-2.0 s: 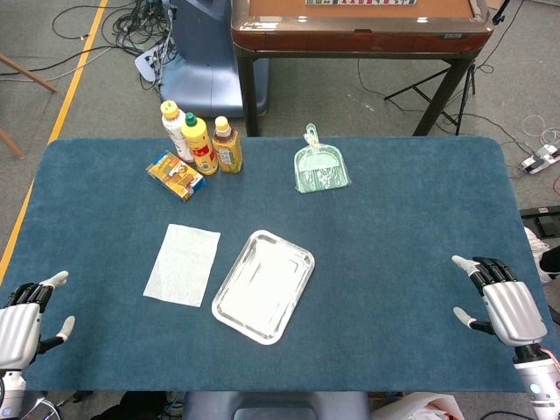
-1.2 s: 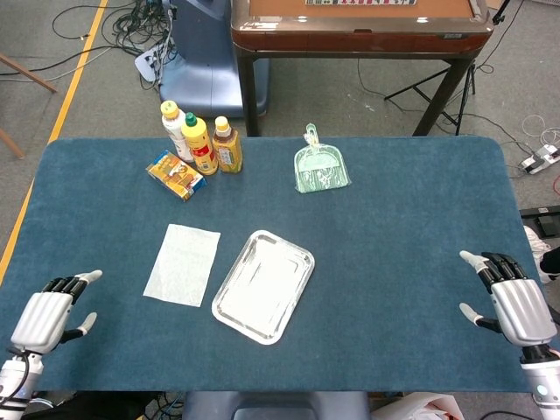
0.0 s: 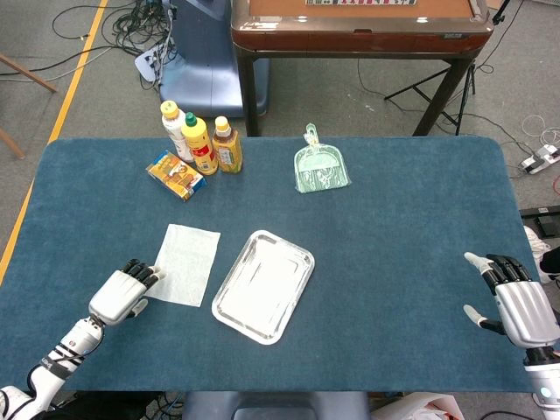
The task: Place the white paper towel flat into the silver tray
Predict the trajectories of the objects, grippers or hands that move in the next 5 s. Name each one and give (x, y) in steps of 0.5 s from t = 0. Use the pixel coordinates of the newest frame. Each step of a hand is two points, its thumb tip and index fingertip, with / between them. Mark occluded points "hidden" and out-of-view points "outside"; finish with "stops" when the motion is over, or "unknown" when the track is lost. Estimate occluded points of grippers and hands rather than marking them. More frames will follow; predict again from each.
white paper towel: (183, 265) (183, 265) (183, 265) (185, 265) (186, 262) (198, 255) (254, 282) (266, 292) (253, 291) (251, 285) (248, 277)
left robot hand: (145, 302)/(164, 274) (148, 299)/(165, 272) (150, 297)/(165, 270) (156, 294)/(167, 264) (160, 278)/(169, 255) (176, 264)/(188, 242) (226, 270)/(242, 249) (244, 291)/(259, 273) (224, 289)/(238, 270) (221, 285)/(233, 267) (218, 275)/(226, 257)
right robot hand: (465, 306)/(466, 254) (466, 307)/(467, 255) (469, 308)/(471, 255) (471, 307)/(473, 255) (471, 307)/(473, 255) (471, 308)/(474, 255) stops

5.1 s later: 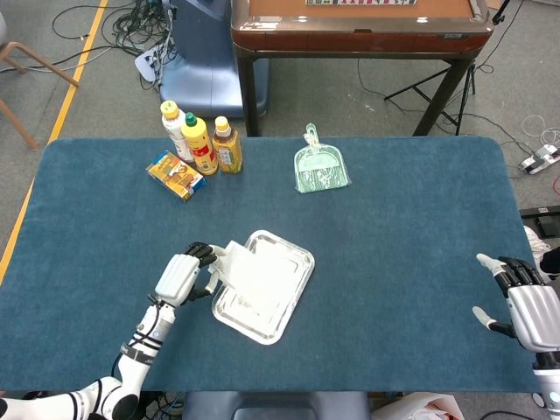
white paper towel: (248, 275) (257, 274) (260, 274) (258, 275) (257, 277) stops
left robot hand: (217, 272)/(225, 255) (234, 281)/(243, 261) (235, 283)/(243, 264) (227, 288)/(237, 266) (220, 292)/(233, 265) (212, 285)/(227, 251) (219, 274)/(228, 241) (234, 279)/(239, 253) (245, 279)/(247, 254) (253, 276)/(254, 251) (259, 276)/(260, 251)

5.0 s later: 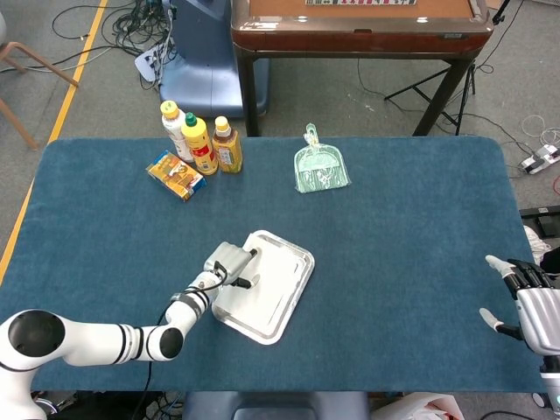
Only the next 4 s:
left robot hand: (259, 276)/(260, 251) (263, 283)/(266, 258) (265, 283)/(267, 256) (263, 278)/(265, 251) (238, 259)/(238, 229) (182, 250)/(180, 214) (129, 276)/(120, 236) (98, 301)/(83, 259) (91, 308)/(74, 266)
right robot hand: (481, 310)/(487, 256) (484, 311)/(490, 257) (486, 311)/(493, 258) (486, 311)/(493, 258) (483, 309)/(490, 257) (478, 308)/(485, 254) (472, 307)/(478, 251) (468, 307)/(473, 251) (467, 306)/(473, 250)

